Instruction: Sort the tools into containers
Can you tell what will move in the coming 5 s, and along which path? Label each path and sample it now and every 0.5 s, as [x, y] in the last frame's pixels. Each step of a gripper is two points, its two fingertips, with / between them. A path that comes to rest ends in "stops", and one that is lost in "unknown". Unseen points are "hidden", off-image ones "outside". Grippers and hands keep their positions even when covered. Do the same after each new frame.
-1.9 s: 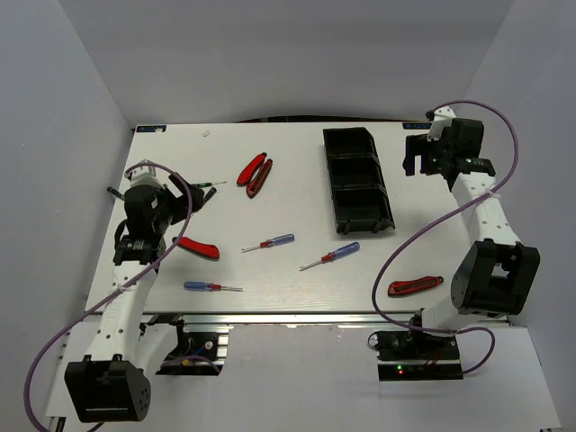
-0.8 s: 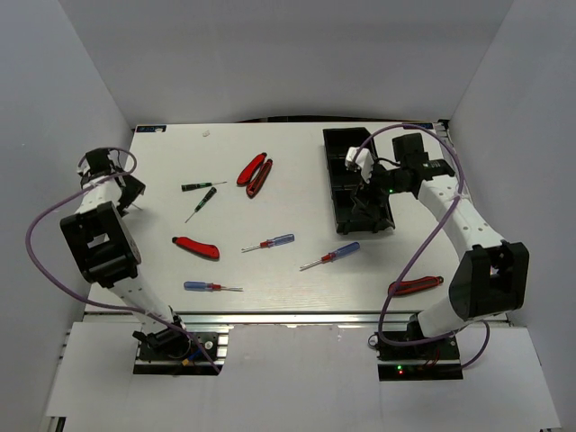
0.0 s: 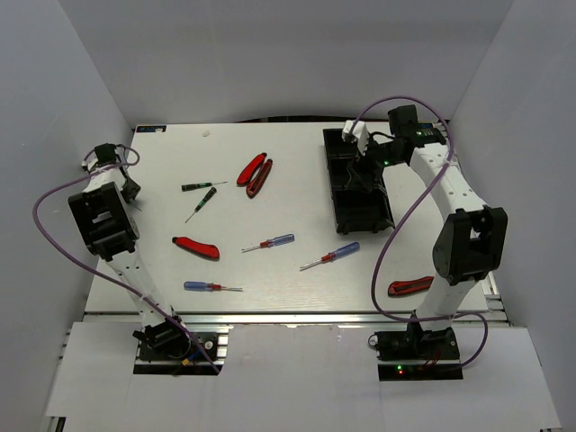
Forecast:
small black-green screwdriver: [124, 199] [124, 199] [188, 164] [295, 153] hidden [361, 210] stops
robot's left gripper: [119, 209]/[130, 199] [126, 203]/[126, 203] [165, 187]/[165, 187] [301, 157]/[301, 157] [351, 189]/[351, 189] [350, 197]/[356, 206] [332, 180]/[343, 189] [208, 184]/[227, 183] [197, 199]/[211, 198] [199, 200]/[210, 200] [204, 201]/[206, 201]
robot's right gripper: [347, 187]/[355, 164] [348, 185]/[356, 163] [357, 180]/[367, 158] [382, 171]/[397, 151] [384, 175]/[398, 155] [385, 180]/[399, 159] [383, 214]/[386, 187] [364, 237]/[361, 210] [357, 228]/[357, 202] stops

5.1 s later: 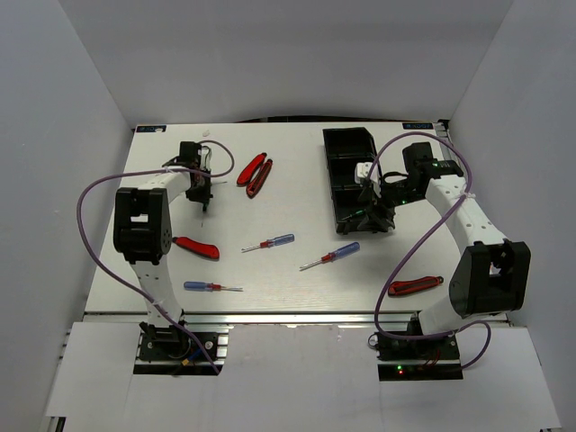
small black-green screwdriver: [205, 207] [231, 205] [263, 200] [281, 199] [282, 199] [298, 196] [338, 185] [351, 202] [353, 212] stops
robot's left gripper: [205, 201]/[207, 201] [231, 202]/[233, 201] [268, 194]/[269, 194] [282, 192]/[283, 191] [282, 193]/[284, 191] [254, 184]/[267, 176] [197, 176]/[223, 171] [185, 182]/[211, 190] [192, 173]/[210, 183] [190, 183]/[206, 193] [192, 184]/[206, 191]
robot's right gripper: [357, 227]/[358, 201] [332, 213]/[337, 199] [293, 178]/[298, 180] [274, 173]/[279, 176] [275, 175]/[276, 176] [286, 170]/[288, 169] [325, 171]/[327, 166] [343, 202]/[346, 191] [346, 192]/[353, 167] [351, 192]/[359, 169] [349, 200]/[356, 177]

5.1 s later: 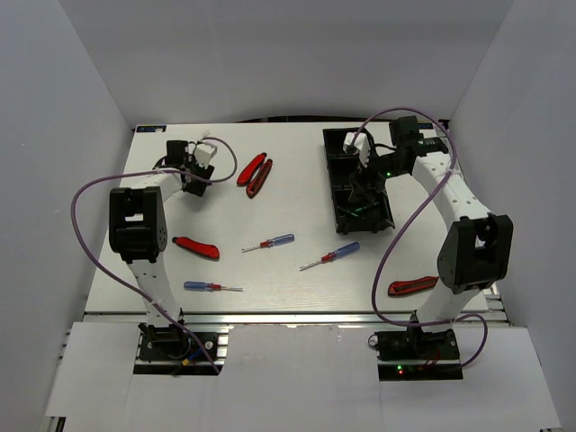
small black-green screwdriver: hidden hidden [203, 185] [203, 185] [199, 189] [217, 197] [270, 190] [278, 182] [281, 180] [304, 181] [348, 194]
robot's left gripper: [192, 185]/[205, 191] [194, 194]/[206, 198] [190, 183]/[206, 187] [193, 181]/[208, 186] [199, 189]/[201, 190] [215, 197]/[217, 197] [274, 191]/[275, 190] [279, 181]/[280, 180] [279, 181]/[283, 179] [263, 186]/[274, 181] [216, 190]/[234, 183]
robot's right gripper: [349, 200]/[356, 177] [347, 203]/[354, 180] [347, 205]/[353, 182] [348, 205]/[355, 183] [347, 202]/[354, 180] [316, 180]/[327, 167] [283, 162]/[291, 161] [279, 167]/[284, 170] [274, 172]/[275, 172] [291, 166]/[292, 165] [342, 199]/[343, 196]

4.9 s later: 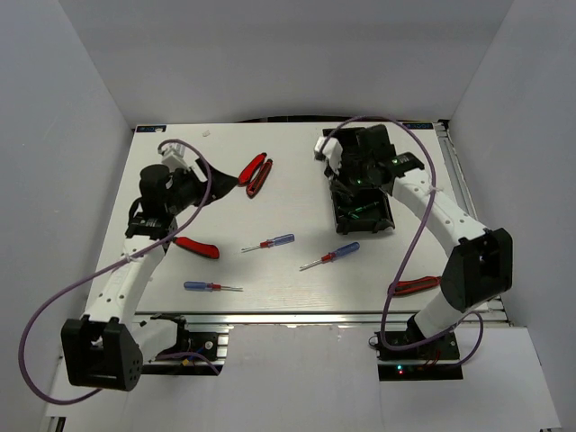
small black-green screwdriver: [347, 191] [353, 202] [359, 210] hidden hidden hidden hidden [360, 211] stops
blue-red screwdriver: [331, 256] [331, 256] [331, 256] [331, 256] [331, 256] [330, 255] [320, 217] [329, 176] [348, 170] [353, 174] hidden
robot's left gripper: [221, 186]/[238, 179] [215, 204]/[233, 196] [211, 212]/[230, 203] [210, 229]/[228, 217] [207, 231]/[225, 219] [207, 235]/[224, 220] [208, 238]/[224, 222] [208, 252]/[220, 231] [207, 260]/[217, 240] [209, 277]/[214, 263] [204, 299]/[212, 276]
robot's right gripper: [331, 187]/[332, 184] [352, 205]/[357, 186] [341, 212]/[340, 186] [332, 265]/[320, 244] [334, 263]/[327, 248] [333, 260]/[330, 254] [312, 248]/[310, 242] [331, 177]/[331, 171] [346, 178]/[347, 172] [342, 175]/[346, 156] [319, 208]/[322, 188]

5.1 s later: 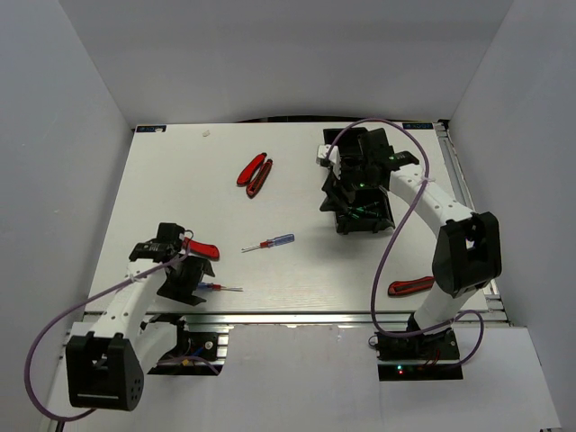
blue-red screwdriver: [212, 287] [212, 287] [214, 277] [229, 229] [242, 194] [249, 186] [252, 185] [263, 184] [293, 173] [322, 168] [352, 164]
robot's left gripper: [204, 300]/[212, 276] [202, 291]/[207, 278] [206, 278]/[208, 273] [224, 227]/[227, 223] [240, 187]/[242, 185] [247, 179]/[250, 178] [249, 177]/[252, 176] [244, 176]/[256, 172] [234, 170]/[250, 169] [238, 198]/[257, 192] [236, 216]/[256, 210]
robot's right gripper: [320, 208]/[322, 189] [318, 207]/[321, 188] [313, 222]/[311, 203] [286, 215]/[285, 203] [264, 201]/[264, 197] [254, 194]/[253, 191] [250, 195]/[250, 194] [253, 198]/[253, 198] [302, 175]/[302, 173] [354, 151]/[355, 149] [360, 165]/[360, 164]

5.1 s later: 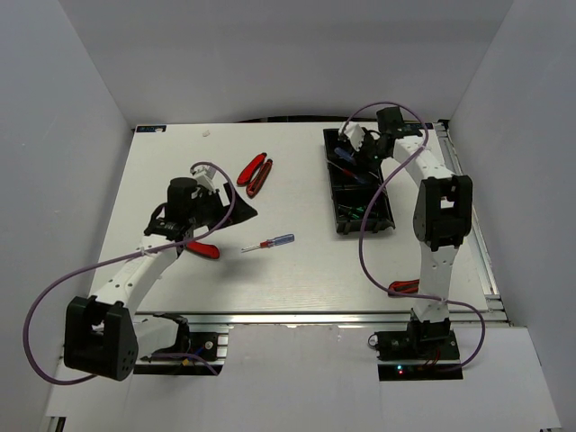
blue-red screwdriver: [357, 163] [362, 173] [358, 175] hidden [358, 175] stops
blue-red screwdriver: [270, 243] [270, 243] [270, 243] [270, 243] [270, 243] [269, 242] [280, 208] [307, 175] [349, 161] [349, 166] [351, 173]
robot's left gripper: [235, 217]/[256, 212] [243, 219]/[265, 218] [244, 224]/[267, 224] [226, 215]/[251, 209] [202, 239]/[224, 223] [200, 246]/[221, 227] [201, 246]/[220, 226] [202, 247]/[222, 227] stops
robot's right gripper: [359, 168]/[360, 166] [356, 176]/[362, 162] [344, 176]/[348, 157] [297, 251]/[285, 230] [278, 250]/[271, 230] [275, 242]/[274, 237] [277, 235]/[276, 230] [321, 171]/[322, 165] [352, 167]/[354, 162] [352, 171]/[353, 166] [350, 181]/[353, 172]

